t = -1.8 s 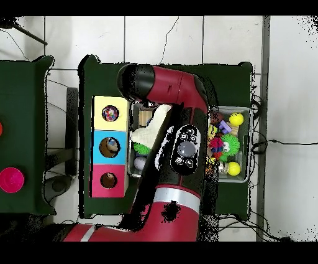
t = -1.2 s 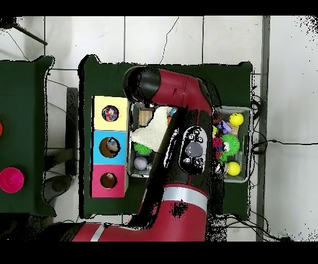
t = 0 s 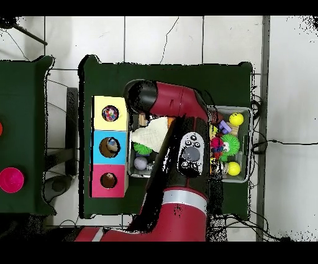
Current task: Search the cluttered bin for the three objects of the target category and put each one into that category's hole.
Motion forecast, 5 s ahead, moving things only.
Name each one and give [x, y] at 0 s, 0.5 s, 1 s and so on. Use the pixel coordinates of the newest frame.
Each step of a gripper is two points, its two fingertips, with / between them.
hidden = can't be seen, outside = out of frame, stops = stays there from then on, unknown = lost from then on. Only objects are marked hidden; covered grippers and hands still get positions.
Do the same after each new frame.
cream cloth: [155, 130] [155, 130] [155, 130] [154, 134] [153, 136] [153, 136] [153, 136] [153, 137] [159, 132] [168, 123] [175, 113]
gripper: [155, 103]/[158, 113] [156, 104]/[158, 113] [157, 108]/[160, 117] [160, 115]/[163, 124] [161, 121]/[161, 121] [157, 122]/[157, 122] [156, 125]/[156, 125] [161, 124]/[161, 124] [170, 120]/[170, 120] [179, 104]/[179, 104] [187, 94]/[187, 94]

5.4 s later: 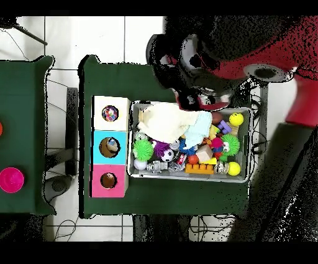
gripper: [204, 97]/[204, 97] [221, 87]/[221, 87] [222, 75]/[222, 75] [215, 72]/[215, 72] [205, 72]/[205, 72] [196, 83]/[196, 83] [191, 85]/[191, 85] [188, 84]/[188, 84] [184, 90]/[184, 90] [184, 85]/[184, 85] [183, 86]/[183, 86]

